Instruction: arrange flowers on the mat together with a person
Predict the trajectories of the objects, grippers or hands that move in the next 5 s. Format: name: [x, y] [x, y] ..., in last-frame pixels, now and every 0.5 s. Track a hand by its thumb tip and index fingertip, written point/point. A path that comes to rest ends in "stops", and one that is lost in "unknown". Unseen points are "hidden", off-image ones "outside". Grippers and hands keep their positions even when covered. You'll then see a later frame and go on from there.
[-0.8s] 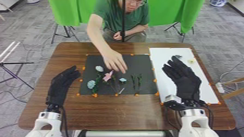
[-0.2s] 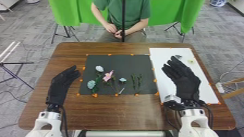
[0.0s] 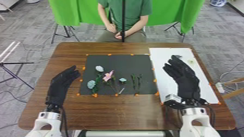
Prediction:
yellow flower head: [191, 61] [191, 61] [191, 61] hidden hidden [169, 47] [151, 56] [137, 66] [135, 71] [136, 73] [137, 73]
right robot hand: [172, 56]/[169, 61] [191, 35]/[186, 47] [191, 43]/[187, 55] [190, 53]/[187, 62] [190, 57]/[188, 63] [178, 49]/[177, 54] [151, 52]/[151, 58] [136, 62]/[137, 68] [134, 67]/[135, 73] [135, 66]/[136, 72] [138, 62]/[136, 69]

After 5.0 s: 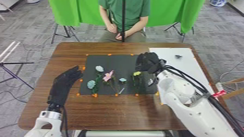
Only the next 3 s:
dark blue flower head: [178, 57] [178, 57] [178, 57] [166, 63] [153, 70] [145, 80] [145, 80]
right robot hand: [138, 62]/[136, 69] [155, 58]/[151, 65] [174, 55]/[167, 61] [172, 55]/[165, 61] [170, 56]/[164, 62] [169, 58]/[163, 63] [168, 58]/[162, 63]
human hand on the left: [116, 29]/[116, 33] [131, 25]/[133, 30] [165, 31]/[170, 34] [159, 51]/[162, 53] [151, 69]/[154, 70] [146, 68]/[150, 70] [162, 24]/[165, 27]

